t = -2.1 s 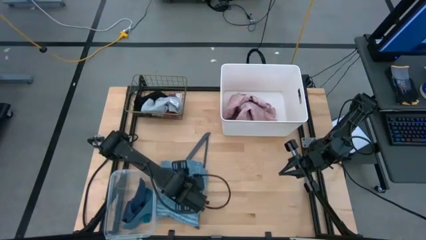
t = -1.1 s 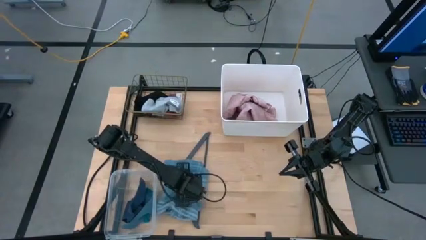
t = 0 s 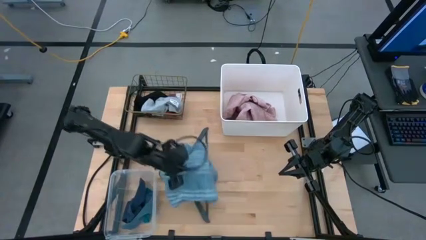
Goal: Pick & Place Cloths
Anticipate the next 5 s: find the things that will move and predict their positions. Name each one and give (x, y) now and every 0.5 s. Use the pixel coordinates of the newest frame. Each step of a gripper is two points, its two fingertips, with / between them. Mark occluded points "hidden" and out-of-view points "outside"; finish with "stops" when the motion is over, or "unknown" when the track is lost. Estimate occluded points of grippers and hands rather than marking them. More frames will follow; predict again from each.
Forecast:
blue striped towel: (191, 173) (210, 144) (216, 153) (224, 171) (232, 180) (230, 177) (229, 181) stops
robot's left gripper: (188, 168)/(188, 169) (198, 140)/(198, 142) (196, 143)/(195, 145) (215, 158)/(214, 160) (224, 166)/(223, 168) (226, 164)/(225, 165) (225, 166)/(224, 167) (235, 172)/(234, 173) (235, 172)/(234, 173) (235, 166)/(234, 166) (234, 170)/(233, 170)
robot's right gripper: (280, 174)/(280, 174) (278, 152)/(278, 152) (286, 150)/(286, 150) (277, 147)/(278, 145) (264, 156)/(266, 144) (256, 168)/(256, 152) (252, 169)/(252, 153) (238, 169)/(235, 155) (237, 167)/(235, 156) (241, 168)/(240, 156) (233, 168)/(231, 158)

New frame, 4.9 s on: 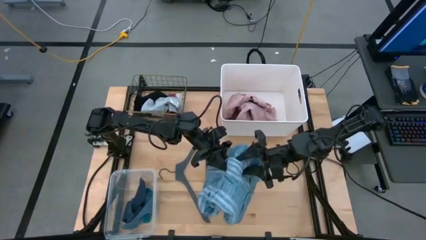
blue striped towel: (231, 183) (231, 183) (234, 177) (239, 163) (249, 132) (262, 98) (263, 93) (263, 88) (263, 88) (263, 95) (265, 101)
robot's left gripper: (234, 169)/(233, 169) (235, 169)/(233, 170) (238, 161)/(234, 163) (241, 139)/(237, 141) (239, 124)/(236, 126) (240, 123)/(237, 126) (240, 129)/(237, 132) (238, 134)/(233, 140) (225, 127)/(219, 134) (222, 128)/(217, 135) (222, 129)/(217, 136)
robot's right gripper: (234, 169)/(232, 157) (232, 162)/(231, 161) (240, 157)/(240, 156) (253, 149)/(253, 147) (269, 117)/(269, 115) (280, 83)/(281, 82) (280, 78)/(281, 77) (279, 74)/(280, 73) (274, 76)/(275, 75) (271, 79)/(271, 78) (269, 89)/(270, 88)

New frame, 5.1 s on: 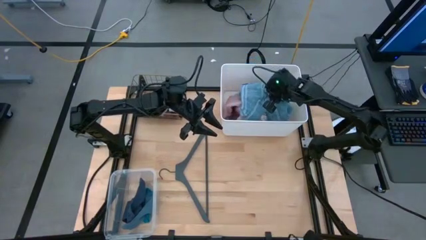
robot's left gripper: (222, 129)/(217, 136) (222, 129)/(217, 136) (222, 129)/(217, 136) (220, 131)/(216, 137) (216, 138)/(210, 143) (211, 137)/(208, 145) (186, 129)/(185, 138) (172, 131)/(171, 140) (166, 131)/(166, 139) stops
robot's right gripper: (270, 91)/(270, 90) (268, 95)/(270, 92) (269, 92)/(274, 86) (270, 87)/(277, 80) (265, 108)/(268, 102) (269, 125)/(271, 118) (272, 127)/(273, 120) (271, 135)/(272, 128) (276, 156)/(273, 149) (279, 164)/(275, 158) (271, 158)/(269, 152)

